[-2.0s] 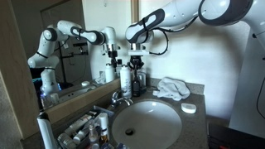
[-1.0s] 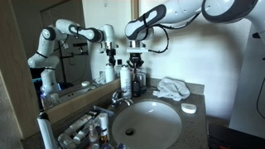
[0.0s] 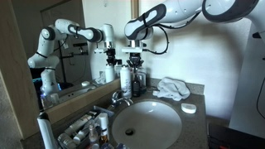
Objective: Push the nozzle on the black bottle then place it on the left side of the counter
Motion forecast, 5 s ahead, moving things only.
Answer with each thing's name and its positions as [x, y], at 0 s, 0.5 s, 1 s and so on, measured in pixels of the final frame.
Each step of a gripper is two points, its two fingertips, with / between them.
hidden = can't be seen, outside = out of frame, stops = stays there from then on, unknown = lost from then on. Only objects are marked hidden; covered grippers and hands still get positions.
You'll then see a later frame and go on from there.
gripper: [135, 73]/[135, 73] [136, 74]/[136, 74] [136, 74]/[136, 74] [136, 75]/[136, 75] [136, 75]/[136, 75] [136, 75]/[136, 75] [136, 75]/[136, 75] [136, 75]/[135, 75] [137, 74]/[132, 74] [140, 72]/[129, 72] [142, 76]/[131, 76]

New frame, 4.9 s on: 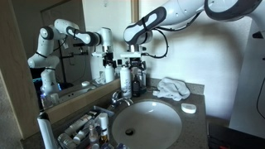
black pump bottle: [136, 87] [137, 87] [137, 87] [137, 83] [138, 76] [143, 73] [145, 76] [143, 87] [138, 96] [135, 106] [134, 118]
gripper: [142, 76]/[131, 75] [140, 79]/[134, 79] [139, 79]/[135, 79] [138, 76]/[135, 76] [140, 67]/[136, 67] [146, 63]/[142, 63] [148, 64]/[143, 64] [146, 73]/[141, 74] [141, 80]/[135, 81] [138, 87]/[132, 89] [135, 93]/[130, 96]

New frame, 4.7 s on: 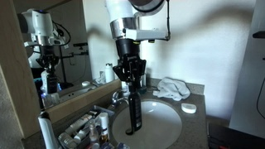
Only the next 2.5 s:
black pump bottle: [135, 109] [133, 123] [132, 136] [133, 139] [134, 141] [134, 142]
gripper: [137, 89]/[132, 91] [134, 98]/[128, 101] [136, 115]/[130, 120] [138, 120]/[132, 125] [142, 114]/[127, 127] [141, 103]/[122, 115]

